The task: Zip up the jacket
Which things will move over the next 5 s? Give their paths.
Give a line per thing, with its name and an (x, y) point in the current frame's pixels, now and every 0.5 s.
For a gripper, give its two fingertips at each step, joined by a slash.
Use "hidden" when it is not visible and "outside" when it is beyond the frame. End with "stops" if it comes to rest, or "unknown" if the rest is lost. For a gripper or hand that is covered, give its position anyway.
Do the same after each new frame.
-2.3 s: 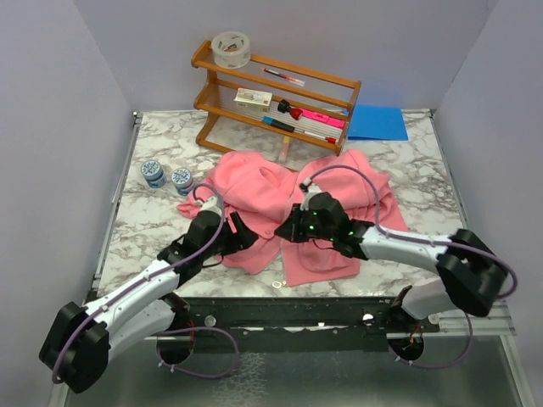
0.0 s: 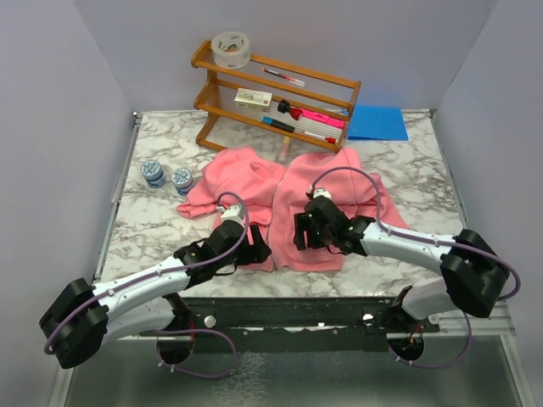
robot's left gripper: (251, 251)/(270, 250) (257, 244)/(277, 242) (274, 242)/(293, 242) (281, 243)/(299, 242) (284, 244)/(302, 242) (286, 242)/(303, 240) (271, 247)/(289, 243) (273, 241)/(292, 239) (282, 235)/(302, 232) (284, 238)/(302, 234) (270, 227)/(290, 221)
robot's right gripper: (295, 242)/(314, 238) (312, 246)/(312, 246) (313, 242)/(313, 242) (316, 242)/(316, 242) (325, 247)/(335, 247) (316, 242)/(332, 241) (297, 259)/(311, 258) (313, 255)/(313, 255) (319, 240)/(319, 240) (325, 239)/(335, 240) (299, 258)/(317, 254)

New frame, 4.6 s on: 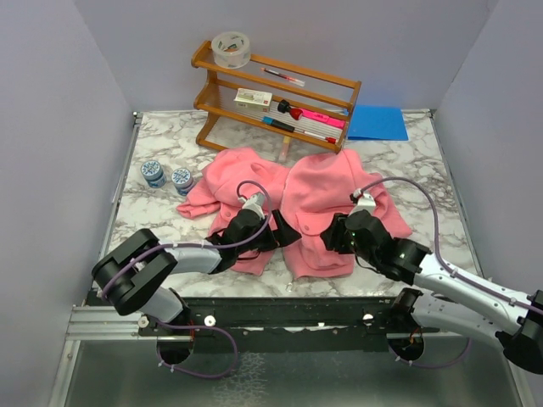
robot's left gripper: (281, 239)/(300, 234) (266, 222)/(285, 216) (252, 219)/(274, 212) (251, 220)/(272, 213) (258, 224)/(278, 218) (272, 231)/(289, 225) (275, 238)/(290, 230) (286, 232)/(296, 226) (290, 232)/(295, 230) (294, 240)/(297, 239) (295, 236)/(295, 236)
robot's right gripper: (322, 235)/(333, 235) (295, 264)/(314, 260) (294, 272)/(313, 268) (302, 269)/(303, 269) (301, 266)/(301, 266) (301, 250)/(301, 250) (300, 246)/(300, 246) (299, 253)/(299, 253) (302, 256)/(302, 256) (302, 255)/(302, 255) (307, 246)/(320, 244)

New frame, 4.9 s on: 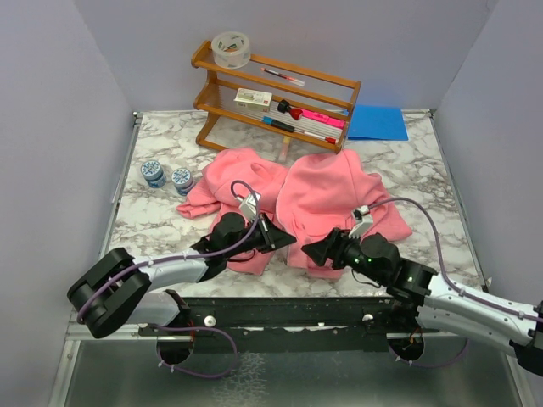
robot's left gripper: (296, 238)/(296, 238) (290, 229)/(290, 229) (286, 227)/(286, 227) (286, 226)/(286, 226) (286, 226)/(286, 226) (283, 226)/(283, 226) (281, 225)/(281, 225) (279, 226)/(283, 225) (280, 227)/(288, 224) (285, 226)/(285, 226) (285, 227)/(285, 227)
robot's right gripper: (304, 248)/(318, 247) (285, 279)/(297, 273) (282, 270)/(297, 267) (276, 251)/(288, 249) (280, 238)/(288, 235) (280, 246)/(287, 239) (284, 247)/(288, 245) (286, 246)/(286, 246) (280, 241)/(280, 241) (280, 240)/(281, 239) (284, 245)/(291, 245)

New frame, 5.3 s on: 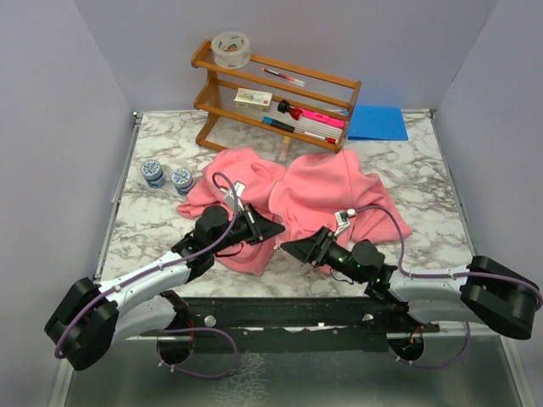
robot's left gripper: (284, 227)/(284, 227) (282, 222)/(282, 222) (276, 214)/(276, 214) (276, 212)/(276, 212) (275, 211)/(275, 211) (275, 211)/(275, 211) (276, 212)/(276, 212) (275, 218)/(275, 218) stops
robot's right gripper: (282, 244)/(289, 246) (281, 247)/(286, 253) (275, 241)/(282, 247) (254, 244)/(267, 239) (253, 248)/(267, 236) (259, 247)/(272, 234) (266, 239)/(275, 234) (268, 237)/(275, 233) (270, 236)/(274, 234) (268, 235)/(272, 233) (266, 236)/(269, 235)

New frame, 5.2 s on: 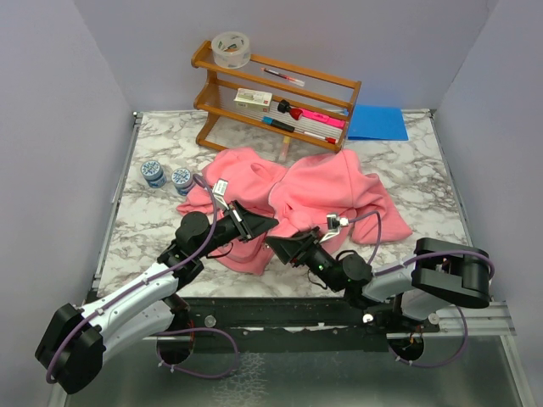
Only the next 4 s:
robot's left gripper: (278, 220)/(278, 220) (278, 220)/(278, 220) (278, 220)/(278, 220) (278, 220)/(278, 220) (278, 220)/(278, 220) (275, 223)/(281, 221) (278, 233)/(284, 232) (283, 230)/(284, 230) (284, 230)/(284, 230)
robot's right gripper: (266, 237)/(269, 234) (267, 237)/(269, 236) (267, 238)/(270, 236) (269, 239)/(271, 237) (270, 238)/(270, 238) (289, 227)/(289, 227) stops

